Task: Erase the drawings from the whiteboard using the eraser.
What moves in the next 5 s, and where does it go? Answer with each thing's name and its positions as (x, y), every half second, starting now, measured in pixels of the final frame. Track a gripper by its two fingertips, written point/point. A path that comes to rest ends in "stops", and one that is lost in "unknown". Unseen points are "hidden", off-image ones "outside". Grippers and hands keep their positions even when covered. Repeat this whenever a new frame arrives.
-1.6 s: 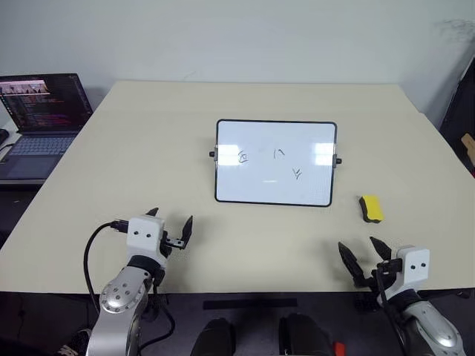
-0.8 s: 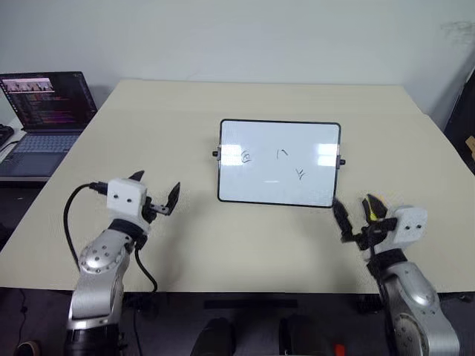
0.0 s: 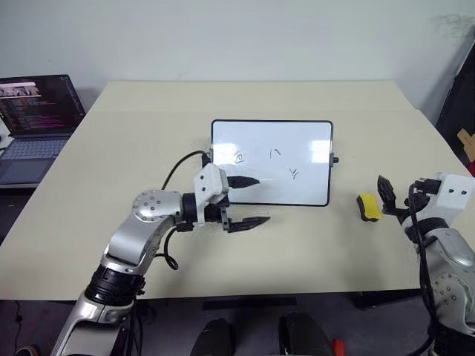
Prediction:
yellow and black eraser: (369, 207) (369, 207) (369, 207) (369, 207) (369, 207) (366, 207) (367, 206) (366, 205) (364, 204) (343, 191) (296, 163)
left gripper: (260, 182)/(270, 217) (260, 189)/(268, 225) (260, 196)/(266, 234) (259, 197)/(265, 234) (260, 197)/(266, 234) (260, 198)/(266, 235) (260, 199)/(266, 236) (259, 199)/(266, 236) (257, 199)/(266, 235) (236, 186)/(251, 218) (200, 168)/(222, 192)
right gripper: (379, 175)/(416, 182) (366, 186)/(399, 187) (353, 197)/(382, 192) (358, 197)/(380, 194) (359, 197)/(378, 195) (355, 197)/(374, 195) (349, 196)/(373, 193) (350, 197)/(371, 193) (351, 197)/(370, 192) (330, 186)/(348, 181) (284, 162)/(301, 155)

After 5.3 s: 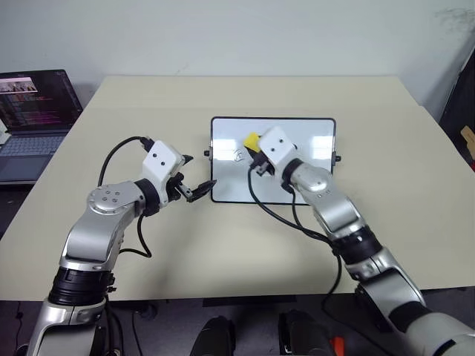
yellow and black eraser: (255, 145) (236, 161) (246, 151) (243, 164) (239, 153) (252, 147) (279, 159) (314, 189) (290, 151) (269, 158) (282, 147)
left gripper: (194, 157)/(217, 180) (192, 160)/(217, 182) (194, 160)/(219, 182) (197, 162)/(221, 183) (201, 164)/(224, 185) (208, 161)/(231, 182) (217, 158)/(240, 181) (222, 156)/(244, 179) (229, 155)/(250, 178) (236, 155)/(256, 179) (238, 154)/(259, 179)
right gripper: (246, 146)/(260, 137) (229, 165)/(242, 154) (238, 155)/(252, 144) (235, 168)/(248, 156) (232, 157)/(245, 145) (241, 149)/(257, 139) (265, 157)/(284, 150) (300, 187)/(318, 181) (279, 152)/(296, 144) (260, 160)/(274, 150) (273, 150)/(287, 140)

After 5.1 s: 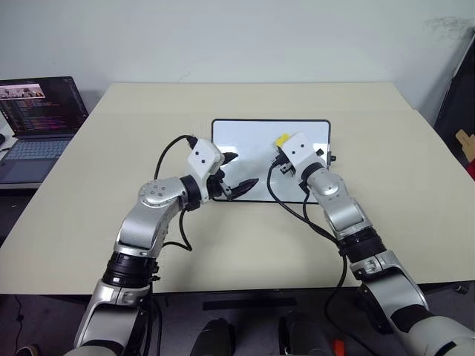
yellow and black eraser: (286, 144) (274, 163) (285, 141) (339, 171) (327, 212) (305, 170) (285, 179) (303, 163) (289, 188) (306, 164) (330, 169)
left gripper: (238, 154)/(259, 179) (240, 155)/(260, 179) (239, 158)/(260, 182) (231, 166)/(252, 188) (235, 167)/(255, 190) (240, 168)/(260, 191) (241, 174)/(260, 200) (240, 173)/(260, 197) (241, 172)/(261, 197) (241, 174)/(261, 199) (253, 167)/(272, 194)
right gripper: (278, 147)/(292, 136) (266, 166)/(280, 156) (275, 142)/(292, 133) (323, 165)/(344, 161) (310, 206)/(329, 200) (293, 171)/(309, 160) (276, 182)/(290, 171) (294, 166)/(308, 156) (282, 191)/(295, 179) (298, 167)/(312, 156) (320, 169)/(337, 163)

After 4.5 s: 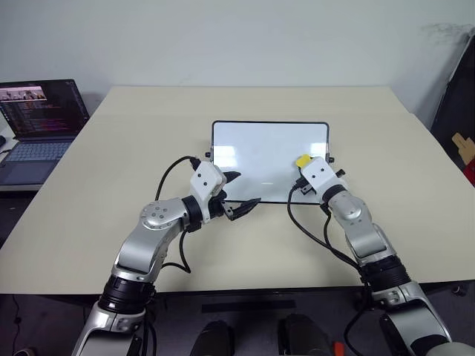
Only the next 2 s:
yellow and black eraser: (306, 164) (330, 169) (354, 174) (373, 189) (382, 203)
left gripper: (241, 174)/(261, 199) (253, 167)/(272, 194) (265, 161)/(284, 189) (304, 173)/(315, 207) (332, 186)/(338, 225)
right gripper: (298, 167)/(312, 156) (320, 169)/(337, 163) (342, 171)/(362, 169) (360, 186)/(380, 183) (367, 200)/(387, 195)

